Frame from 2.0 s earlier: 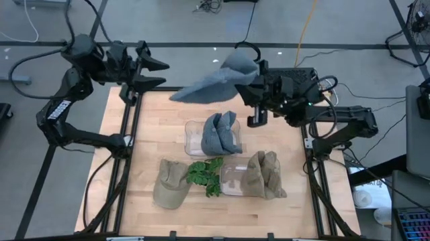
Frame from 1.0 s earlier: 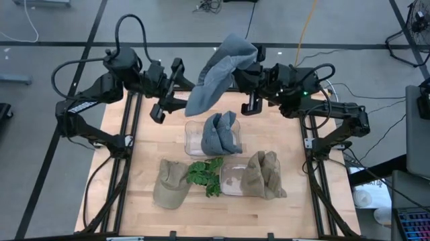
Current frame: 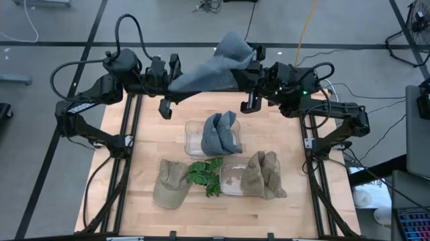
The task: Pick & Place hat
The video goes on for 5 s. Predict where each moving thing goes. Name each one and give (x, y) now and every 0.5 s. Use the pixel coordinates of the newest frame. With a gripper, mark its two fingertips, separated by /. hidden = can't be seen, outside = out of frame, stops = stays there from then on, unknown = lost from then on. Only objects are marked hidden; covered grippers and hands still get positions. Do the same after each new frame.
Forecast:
blue baseball cap: (215, 66) (208, 72) (179, 72) (177, 107) (189, 129) (203, 136) (211, 138) (210, 139) (224, 129) (245, 112) (212, 105)
robot's left gripper: (202, 83)/(201, 90) (197, 94)/(197, 95) (169, 95)/(169, 95) (163, 119)/(163, 120) (169, 144)/(169, 144) (184, 143)/(184, 143) (194, 144)/(194, 145) (193, 145)/(193, 145) (187, 138)/(184, 143) (173, 118)/(171, 124) (154, 94)/(152, 101)
robot's right gripper: (230, 64)/(230, 64) (226, 70)/(226, 69) (223, 93)/(221, 81) (218, 107)/(217, 99) (223, 106)/(223, 101) (221, 113)/(221, 107) (221, 127)/(220, 122) (221, 125)/(221, 125) (237, 114)/(237, 114) (250, 97)/(250, 97) (215, 91)/(215, 91)

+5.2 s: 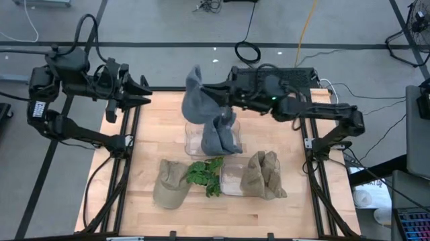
blue baseball cap: (200, 100) (203, 103) (201, 114) (198, 125) (198, 128) (199, 131) stops
robot's left gripper: (152, 93)/(151, 101) (152, 92)/(151, 99) (152, 84)/(152, 91) (152, 85)/(152, 92) (152, 85)/(152, 92) (152, 86)/(152, 92) (154, 86)/(154, 92) (151, 94)/(154, 98) (144, 105)/(147, 110) (154, 153)/(155, 159) (143, 169)/(143, 179)
robot's right gripper: (203, 87)/(203, 87) (197, 92)/(197, 92) (194, 106)/(194, 106) (191, 116)/(191, 116) (189, 123)/(189, 123) (189, 126)/(192, 122) (194, 116)/(200, 108) (225, 108)/(230, 99) (243, 103)/(248, 95) (247, 102)/(253, 93) (247, 101)/(253, 92)

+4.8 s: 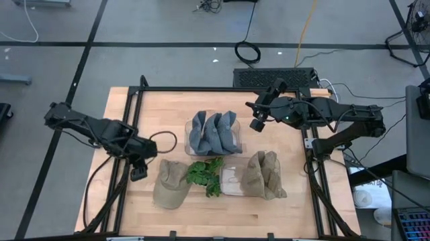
beige baseball cap: (172, 183) (172, 183) (172, 183) (172, 183) (172, 183) (172, 183) (173, 178) (174, 171) (170, 179) (167, 187) (170, 185)
robot's left gripper: (145, 168)/(146, 175) (144, 167)/(144, 179) (146, 174)/(145, 189) (149, 191)/(151, 206) (151, 195)/(153, 208) (153, 193)/(154, 206) (159, 187)/(161, 198) (160, 179)/(163, 186) (154, 184)/(154, 184) (143, 187)/(143, 187) (141, 183)/(141, 183)
robot's right gripper: (247, 102)/(253, 93) (247, 101)/(253, 92) (247, 101)/(253, 92) (250, 103)/(255, 94) (250, 103)/(255, 94) (251, 103)/(256, 94) (251, 104)/(256, 95) (246, 118)/(250, 108) (247, 117)/(249, 110) (244, 115)/(248, 109) (243, 123)/(245, 117)

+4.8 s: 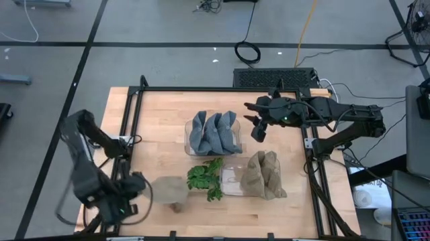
beige baseball cap: (167, 191) (174, 176) (179, 152) (179, 116) (185, 92) (202, 84) (215, 78) (220, 78) (239, 74) (269, 86) (259, 114)
robot's left gripper: (139, 187)/(139, 187) (149, 170)/(149, 170) (158, 138)/(158, 138) (155, 102)/(155, 102) (163, 86)/(163, 86) (180, 69)/(180, 69) (195, 70)/(195, 70) (195, 70)/(195, 70) (191, 68)/(191, 73) (171, 78)/(175, 86) (155, 81)/(160, 88)
robot's right gripper: (244, 116)/(247, 109) (240, 133)/(242, 127) (234, 121)/(236, 116) (233, 105)/(236, 97) (239, 75)/(244, 68) (249, 66)/(249, 64) (244, 70)/(245, 70) (240, 77)/(240, 77) (262, 63)/(262, 63) (278, 64)/(278, 63) (257, 101)/(257, 100)

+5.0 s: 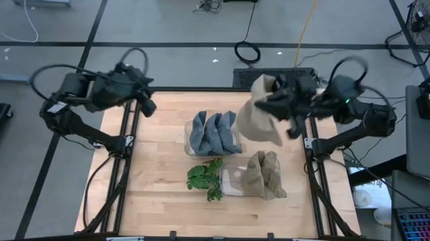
beige baseball cap: (259, 114) (232, 141) (236, 150) (236, 164) (234, 168) (239, 169) (239, 174) stops
robot's left gripper: (155, 81)/(160, 88) (140, 72)/(145, 79) (140, 74)/(146, 80) (144, 80)/(149, 86) (144, 80)/(149, 86) (140, 85)/(145, 90) (139, 86)/(144, 91) (138, 87)/(144, 91) (138, 88)/(143, 93) (131, 98)/(135, 107) (111, 89)/(111, 105)
robot's right gripper: (257, 101)/(257, 100) (238, 127)/(239, 126) (238, 138)/(239, 137) (235, 155)/(235, 154) (232, 167)/(232, 167) (237, 177)/(237, 176) (238, 168)/(238, 168) (235, 170)/(235, 169) (237, 173)/(239, 163) (249, 166)/(251, 145) (267, 161)/(266, 142)

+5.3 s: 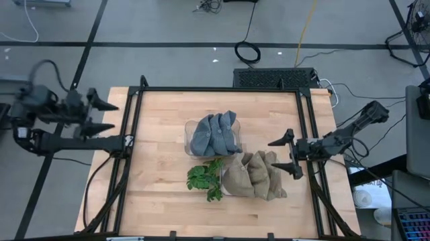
robot's left gripper: (120, 108)/(116, 124) (133, 118)/(130, 134) (137, 120)/(135, 135) (153, 115)/(156, 129) (161, 117)/(162, 130) (164, 119)/(165, 132) stops
robot's right gripper: (271, 164)/(268, 146) (274, 162)/(271, 144) (277, 157)/(274, 139) (273, 159)/(272, 142) (271, 152)/(272, 136) (269, 144)/(275, 130) stops

